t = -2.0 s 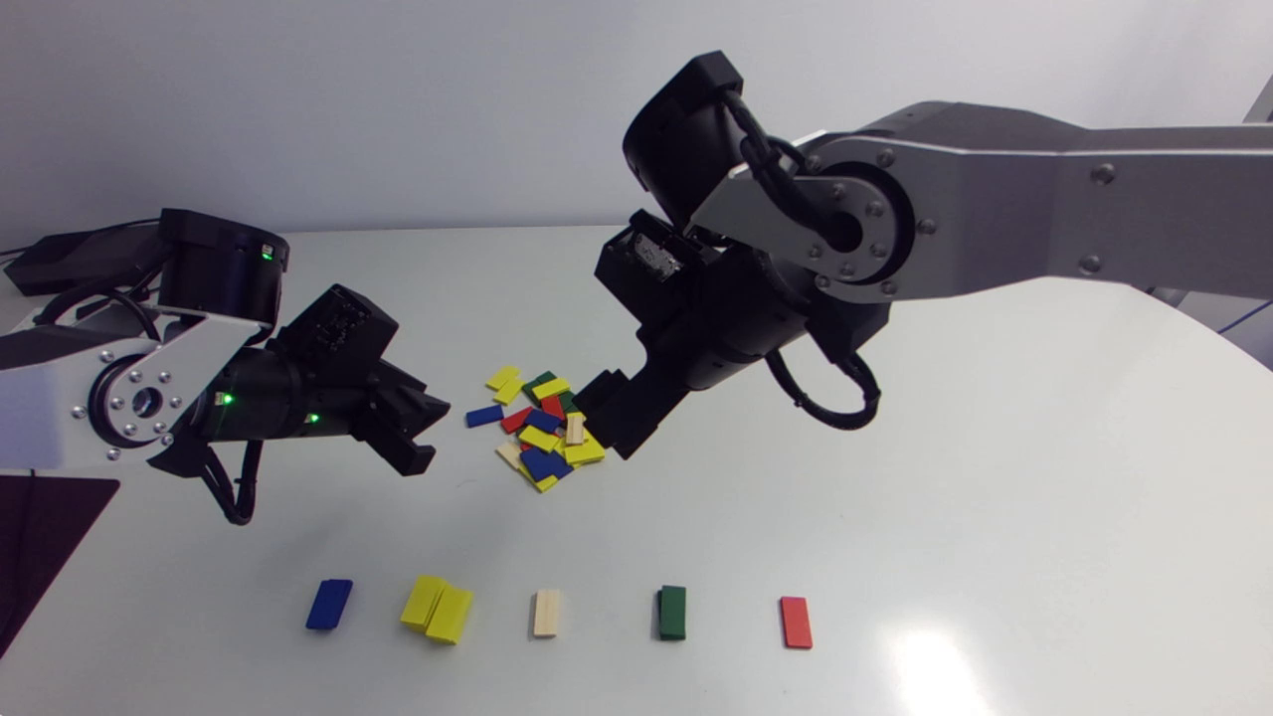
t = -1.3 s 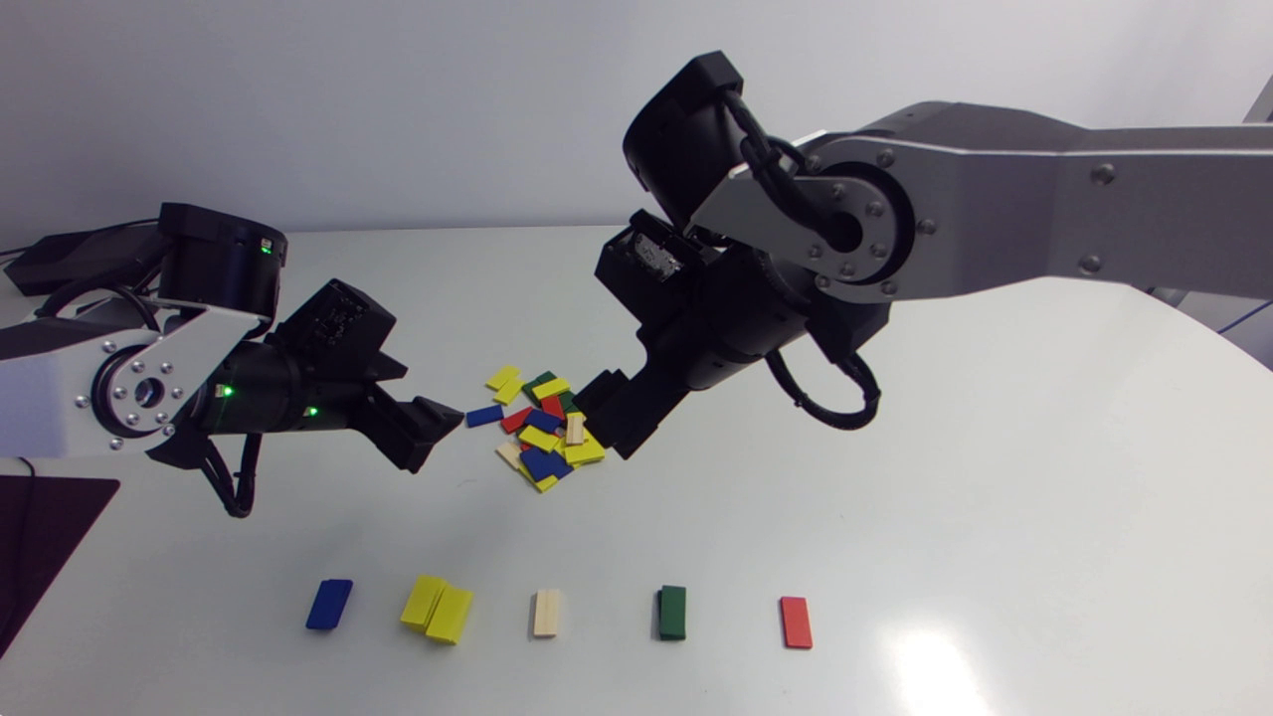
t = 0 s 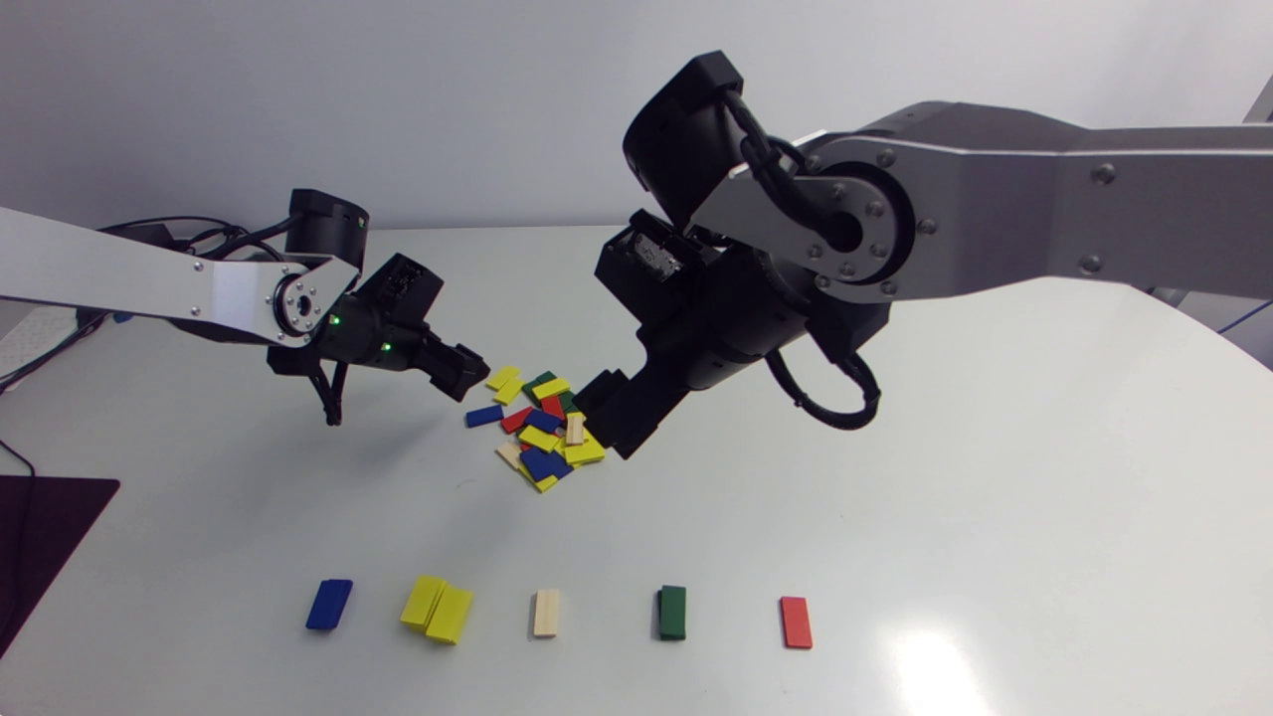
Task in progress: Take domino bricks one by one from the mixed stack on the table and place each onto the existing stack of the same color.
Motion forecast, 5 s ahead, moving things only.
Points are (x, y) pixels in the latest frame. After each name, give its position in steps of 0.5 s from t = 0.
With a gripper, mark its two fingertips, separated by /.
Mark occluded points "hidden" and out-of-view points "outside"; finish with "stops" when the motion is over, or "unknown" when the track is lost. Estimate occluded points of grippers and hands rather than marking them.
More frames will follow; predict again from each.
robot's left gripper: (438, 346)/(490, 381) (457, 336)/(506, 368) (471, 350)/(518, 381) (473, 360)/(519, 391) (468, 359)/(513, 389) (465, 355)/(510, 386) (456, 355)/(502, 384) (461, 355)/(507, 386) (463, 357)/(508, 388) (468, 364)/(513, 395) (479, 369)/(504, 387)

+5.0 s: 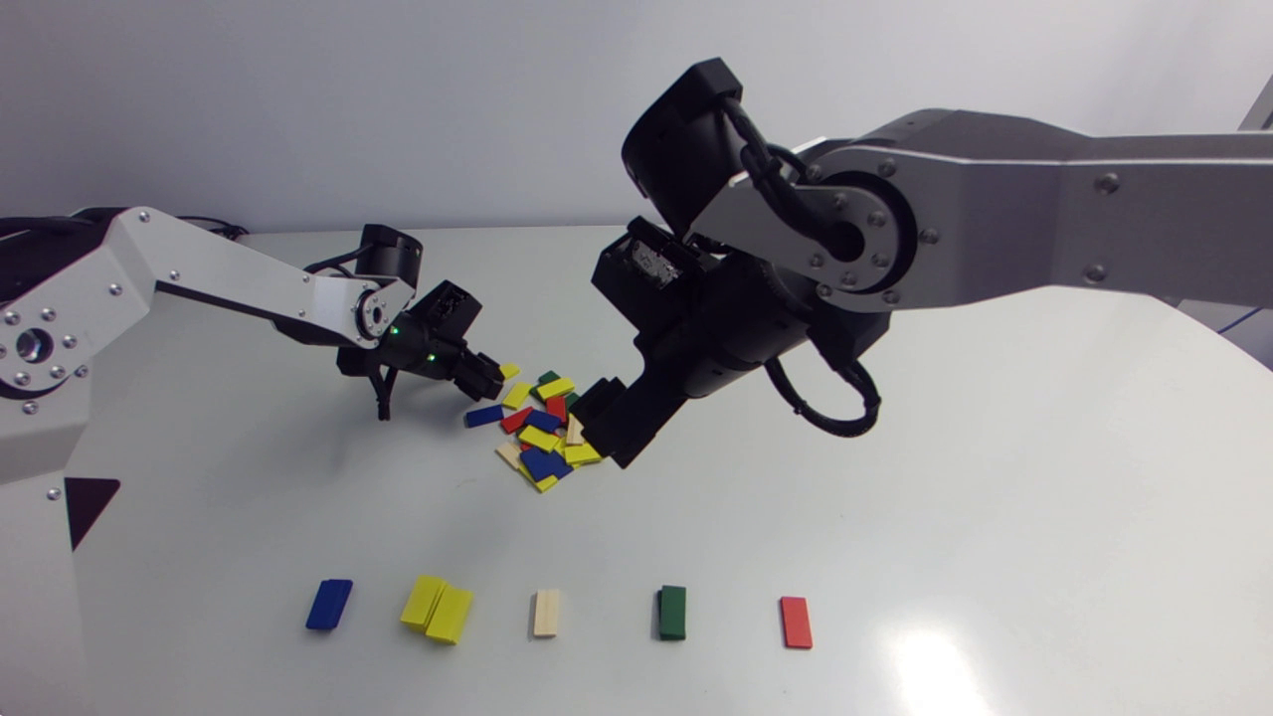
yellow domino brick: (505, 372) (505, 370) (513, 372) (460, 369) (423, 451) (430, 506) (455, 513) (428, 515) (418, 587) (425, 607) (432, 621)
robot's left gripper: (479, 369)/(504, 387) (495, 378)/(510, 390) (502, 381)/(510, 388) (453, 360)/(463, 368) (403, 463)/(414, 472) (413, 520)/(421, 532) (440, 520)/(445, 534) (414, 522)/(418, 538) (404, 590)/(404, 611) (416, 616)/(412, 637) (424, 623)/(419, 644)

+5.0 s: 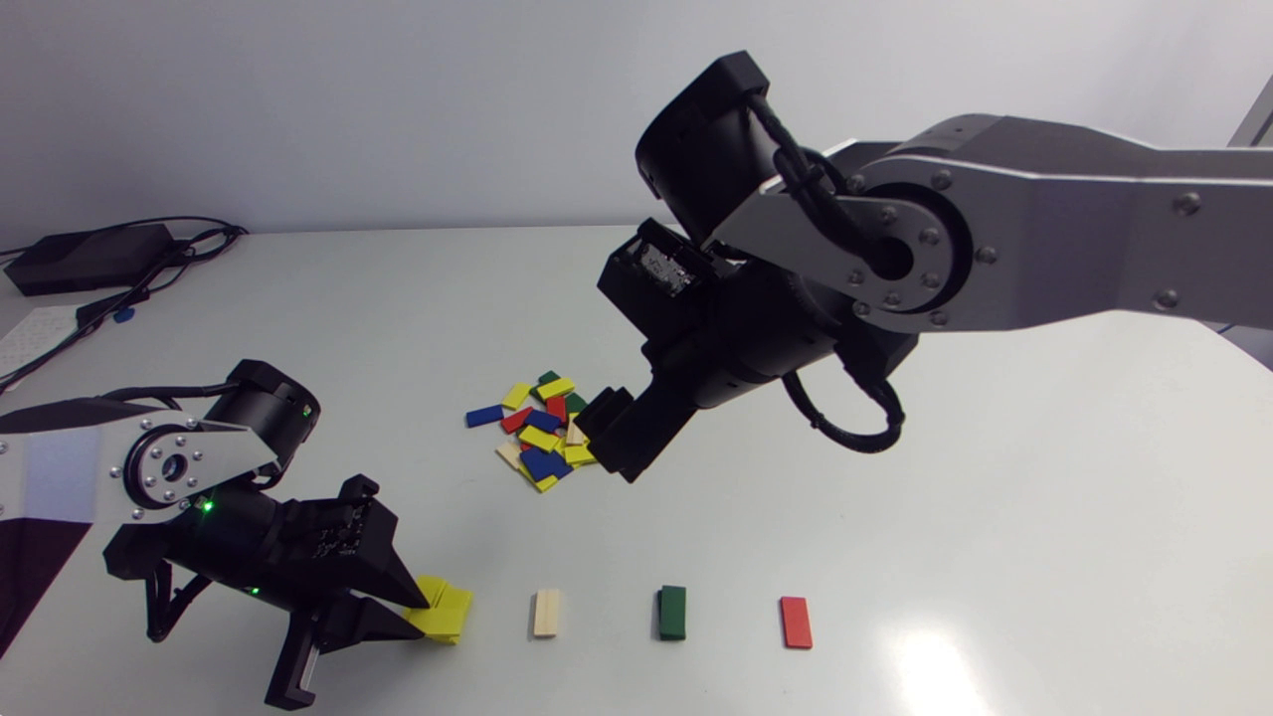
robot's left gripper: (424, 623)/(419, 644) (422, 612)/(418, 633) (426, 588)/(404, 673) (426, 573)/(403, 673) (407, 599)/(394, 656) (410, 674)/(409, 677) (409, 671)/(409, 671) (408, 666)/(408, 666) (406, 662)/(406, 662) (405, 658)/(405, 658) (405, 645)/(405, 645)

